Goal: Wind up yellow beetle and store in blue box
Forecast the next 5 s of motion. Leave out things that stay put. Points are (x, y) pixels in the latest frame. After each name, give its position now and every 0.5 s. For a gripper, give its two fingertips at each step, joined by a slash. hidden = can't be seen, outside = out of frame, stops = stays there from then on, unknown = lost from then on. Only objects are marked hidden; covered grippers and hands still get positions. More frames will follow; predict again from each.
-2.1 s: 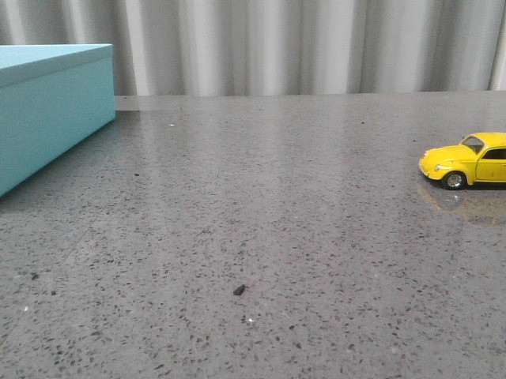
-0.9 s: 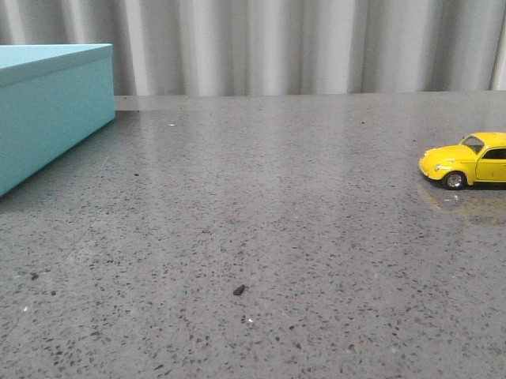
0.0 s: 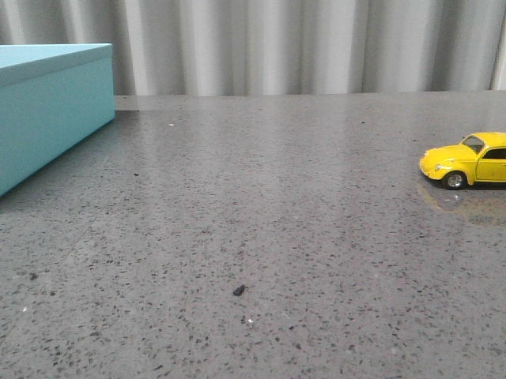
robot's right gripper: outside outside outside outside outside outside (469, 86)/(469, 86) (452, 109)/(452, 109) (449, 126)/(449, 126) (449, 128)/(449, 128) (447, 133)/(447, 133)

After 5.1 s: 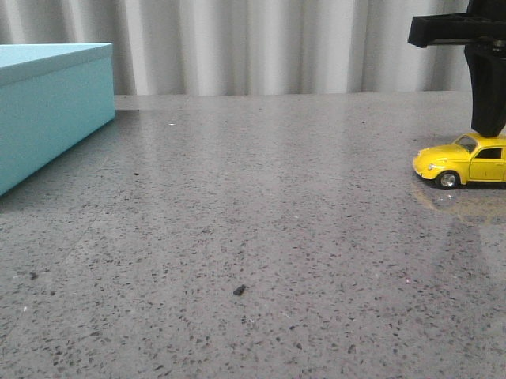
yellow toy beetle car: (469, 161) (485, 161) (491, 161) (497, 162) (451, 163) (317, 166) (174, 169) (146, 170) stops
robot's left gripper: outside outside outside outside outside outside outside outside outside outside (87, 61)/(93, 94)
robot's right gripper: (447, 133)/(447, 133) (467, 134)/(467, 134) outside outside outside outside outside outside outside outside outside

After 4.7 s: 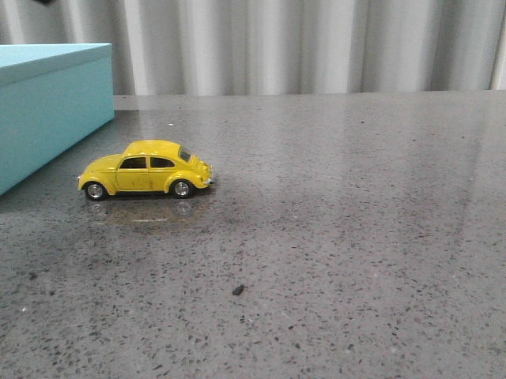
robot's left gripper: outside (100, 104)/(103, 137) (140, 108)/(140, 141) (148, 124)/(146, 158) (157, 136)/(155, 171) (163, 149)/(162, 180) (163, 151)/(163, 172) (165, 67)/(167, 82) outside outside outside

